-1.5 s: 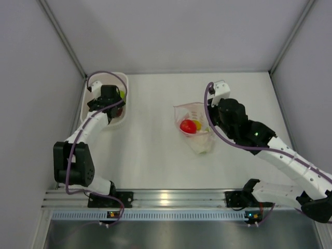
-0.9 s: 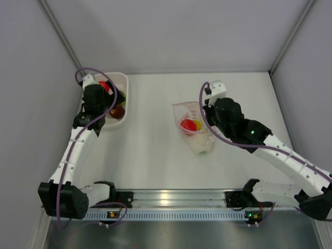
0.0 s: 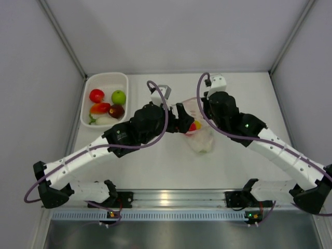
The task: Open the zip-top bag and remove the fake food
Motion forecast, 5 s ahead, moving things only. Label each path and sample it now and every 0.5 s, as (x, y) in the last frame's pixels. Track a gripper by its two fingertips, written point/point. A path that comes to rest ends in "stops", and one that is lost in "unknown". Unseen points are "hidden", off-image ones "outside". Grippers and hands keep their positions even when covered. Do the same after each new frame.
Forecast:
clear zip-top bag: (198, 125) (200, 126) (203, 127) (200, 130) (200, 131) (196, 129) (193, 126) (192, 123) (190, 121) (190, 120) (194, 122)
red fake tomato: (190, 127) hidden hidden hidden hidden (191, 127) (191, 122) hidden hidden hidden (199, 119)
white and green fake cauliflower: (201, 143) (206, 142) (210, 142) (207, 144) (206, 144) (199, 144) (195, 142) (192, 139) (189, 135) (189, 135) (192, 138)
robot's left gripper: (175, 116)/(193, 118) (196, 112)/(197, 112) (201, 129)/(201, 129) (203, 141)/(203, 141) (194, 140)/(194, 140) (180, 130)/(185, 134) (181, 126)/(192, 131) (181, 126)/(195, 131) (179, 123)/(195, 127) (182, 125)/(195, 130) (184, 126)/(198, 132)
robot's right gripper: (205, 103)/(205, 103) (205, 102)/(205, 102) (206, 103)/(206, 103) (204, 107)/(204, 107) (201, 111)/(201, 111) (199, 115)/(200, 115) (199, 117)/(199, 117) (200, 117)/(200, 116) (199, 118)/(199, 118) (201, 118)/(201, 118) (202, 118)/(202, 118)

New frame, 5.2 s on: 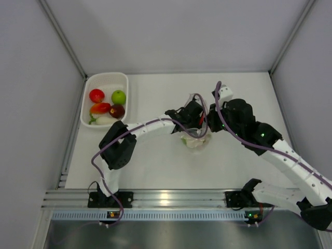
clear zip-top bag: (196, 122) (197, 123) (198, 124) (200, 126) (199, 125) (195, 121) (191, 118) (188, 115) (188, 112) (192, 119) (196, 123)
red fake tomato: (199, 119) (200, 120) (201, 120) (204, 121) (204, 120) (201, 118) hidden hidden (192, 96) (199, 108) hidden
yellow fake lemon: hidden hidden hidden (210, 129) (210, 126) (209, 123) hidden hidden (195, 132) (196, 139) (199, 143)
white and green fake cauliflower: (194, 139) (195, 140) (195, 141) (198, 141) (199, 137) (196, 131) (192, 128) (189, 125) (187, 122) (191, 129) (194, 134)
robot's left gripper: (187, 128)/(201, 133) (196, 132)/(196, 132) (196, 133)/(198, 134) (195, 134)/(198, 136) (196, 133)/(198, 135) (190, 124)/(193, 125) (185, 116)/(188, 117) (190, 106)/(193, 105) (187, 111)/(190, 111) (194, 117)/(196, 118) (193, 121)/(195, 123)
robot's right gripper: (204, 119)/(204, 119) (206, 118)/(206, 118) (210, 112)/(210, 111) (212, 102)/(212, 102) (209, 103)/(209, 103) (211, 105)/(211, 105) (195, 106)/(195, 106) (194, 111)/(194, 111) (196, 114)/(197, 114) (200, 106)/(200, 105) (198, 107)/(198, 107)

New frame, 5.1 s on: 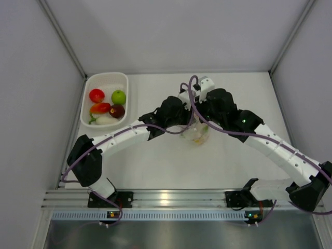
clear zip-top bag: (194, 121) (194, 120) (196, 122) (200, 123) (203, 123) (207, 124) (211, 125) (215, 126) (217, 125) (218, 125) (212, 126)
red fake tomato: hidden hidden hidden hidden (205, 116) (211, 115) (215, 112) (218, 111) (222, 110) (224, 110) hidden
yellow fake lemon: (199, 140) (205, 137) (211, 136) (215, 135) (219, 134) (222, 135) (223, 136) (226, 137) hidden hidden hidden
white and green fake cauliflower: (193, 132) (193, 126) (200, 129) (203, 131) (206, 133) (207, 134) (209, 137) (212, 137) (214, 136) (215, 136) (211, 136)
robot's left gripper: (193, 119)/(195, 120) (192, 111)/(194, 111) (193, 107)/(193, 107) (196, 114)/(198, 114) (194, 119)/(202, 120) (197, 122)/(207, 123) (202, 128)/(214, 131) (203, 130)/(218, 133) (213, 130)/(217, 131) (215, 131)/(216, 131) (208, 133)/(209, 133)
robot's right gripper: (195, 110)/(196, 110) (193, 116)/(194, 115) (200, 117)/(201, 117) (205, 115)/(205, 115) (211, 117)/(211, 117) (214, 120)/(214, 120) (217, 120)/(217, 120) (219, 121)/(219, 121) (219, 124)/(219, 124) (220, 124)/(220, 124) (220, 118)/(220, 118)

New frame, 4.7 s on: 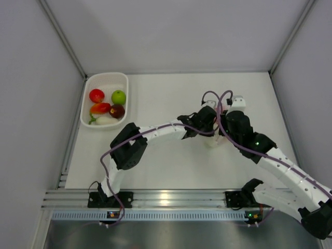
clear zip-top bag: (216, 126) (210, 126) (204, 126) (200, 126) (197, 127) (195, 127) (196, 126) (196, 125) (200, 124) (203, 123) (206, 123)
white and green fake cauliflower: (214, 138) (209, 135) (205, 132) (202, 130) (200, 129) (199, 127) (199, 124) (199, 123) (203, 126) (206, 128) (208, 129)
robot's left gripper: (211, 133)/(212, 133) (205, 133)/(207, 134) (199, 127)/(201, 127) (197, 124)/(199, 124) (195, 127)/(196, 127) (193, 125)/(194, 125) (193, 125)/(194, 126) (191, 124)/(192, 125) (193, 129)/(198, 130) (198, 124)/(207, 125) (199, 120)/(209, 122)
robot's right gripper: (221, 122)/(221, 122) (219, 118)/(219, 118) (216, 124)/(216, 124) (216, 124)/(216, 124) (215, 123)/(215, 123) (210, 122)/(210, 122) (207, 117)/(208, 117) (206, 117)/(207, 117) (202, 115)/(202, 115) (201, 119)/(201, 118) (208, 117)/(208, 117)

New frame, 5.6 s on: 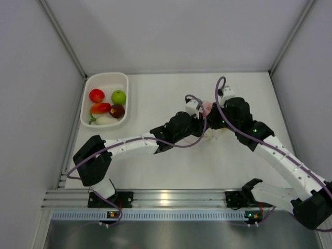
clear zip-top bag: (206, 122) (197, 130) (190, 137) (192, 138) (194, 139) (196, 139) (198, 138) (198, 140) (194, 141) (186, 136) (180, 131)
yellow fake lemon: (226, 128) (210, 138) (198, 147) (200, 148) (202, 149) hidden hidden hidden (204, 155) hidden hidden
white and green fake cauliflower: (210, 129) (195, 139) (184, 149) (185, 149) (186, 149) (188, 149) (190, 149) (191, 153) (188, 152) (182, 144) (176, 138)
robot's left gripper: (209, 125)/(209, 125) (190, 121)/(190, 121) (191, 128)/(192, 129) (185, 131)/(193, 134) (185, 134)/(197, 139) (186, 136)/(199, 142) (191, 139)/(194, 140) (191, 141)/(193, 142) (189, 142)/(192, 144) (182, 131)/(185, 132) (174, 119)/(177, 120)
robot's right gripper: (205, 118)/(205, 118) (189, 116)/(189, 116) (198, 125)/(198, 125) (209, 129)/(209, 129) (209, 131)/(209, 131) (211, 132)/(211, 132) (213, 132)/(213, 132) (213, 128)/(213, 128) (205, 122)/(205, 122) (192, 133)/(192, 133) (195, 133)/(195, 133)

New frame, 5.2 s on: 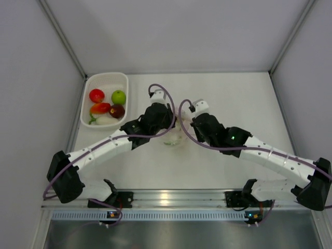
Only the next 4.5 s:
clear zip-top bag: (177, 130) (179, 135) (180, 139) (180, 141) (183, 140) (184, 140) (185, 139) (186, 139) (187, 138) (186, 134)
yellow fake lemon: hidden hidden (193, 146) (195, 145) (196, 144) (198, 143) (200, 142) (201, 143) (202, 143) (198, 145)
white and green fake cauliflower: (174, 136) (176, 143) (177, 147) (178, 148) (180, 149) (181, 149) (183, 149) (184, 149) (184, 147) (181, 143)
robot's left gripper: (173, 118)/(175, 118) (179, 130)/(181, 131) (174, 129)/(174, 129) (177, 127)/(177, 127) (177, 136)/(180, 137) (174, 137)/(182, 137) (180, 136)/(188, 136) (186, 134)/(187, 134) (187, 132)/(187, 132) (182, 128)/(182, 128)
robot's right gripper: (198, 129)/(198, 129) (197, 118)/(197, 118) (188, 127)/(188, 127) (191, 132)/(191, 131) (192, 129)/(192, 129) (193, 128)/(193, 128) (192, 130)/(192, 130) (191, 131)/(192, 131) (193, 131)/(193, 131) (192, 124)/(192, 124)

